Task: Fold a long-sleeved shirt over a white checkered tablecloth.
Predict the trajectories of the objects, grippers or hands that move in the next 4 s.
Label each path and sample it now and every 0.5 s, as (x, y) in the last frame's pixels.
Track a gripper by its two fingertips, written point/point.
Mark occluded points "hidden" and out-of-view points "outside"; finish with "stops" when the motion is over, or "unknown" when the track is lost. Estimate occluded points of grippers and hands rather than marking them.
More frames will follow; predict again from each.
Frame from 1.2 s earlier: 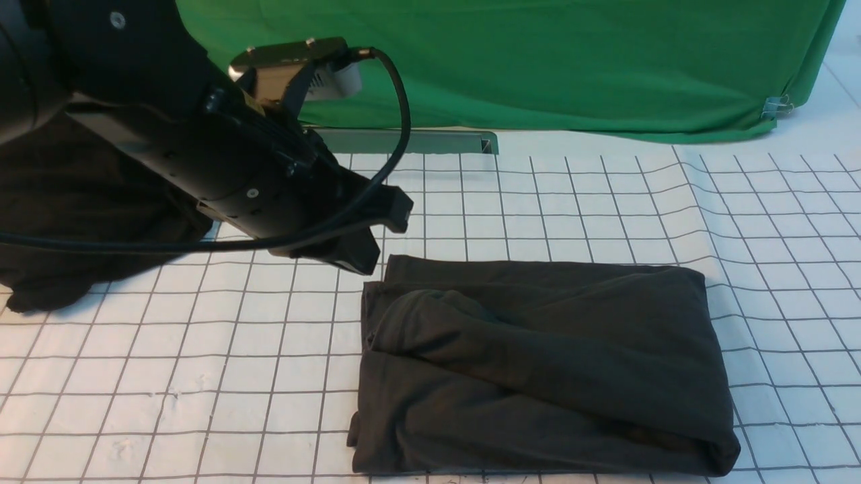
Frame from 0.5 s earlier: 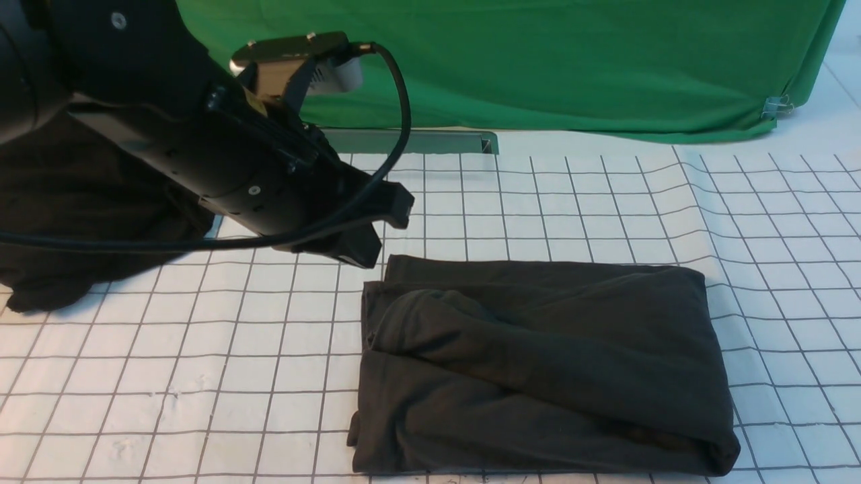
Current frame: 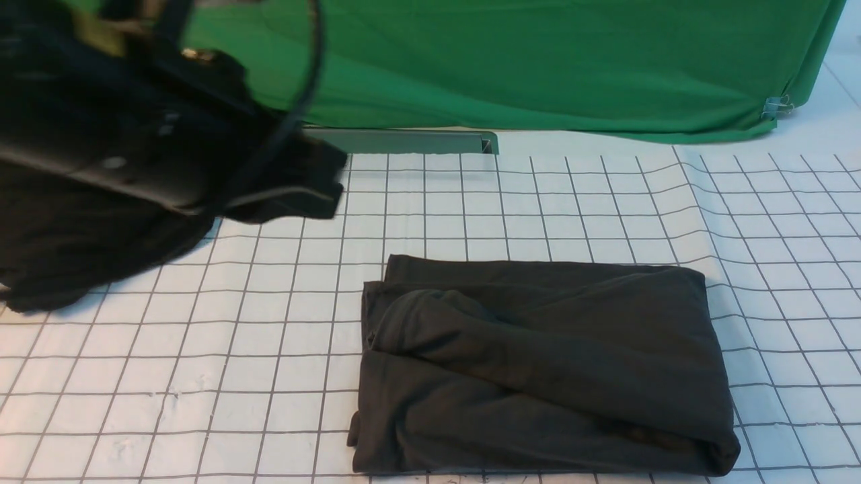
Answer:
robot's left gripper: (321, 192)/(322, 192) (107, 255)/(108, 255) (112, 291)/(114, 291) (102, 329)/(104, 329) outside (21, 441)/(23, 441) (16, 441)/(19, 441) stops

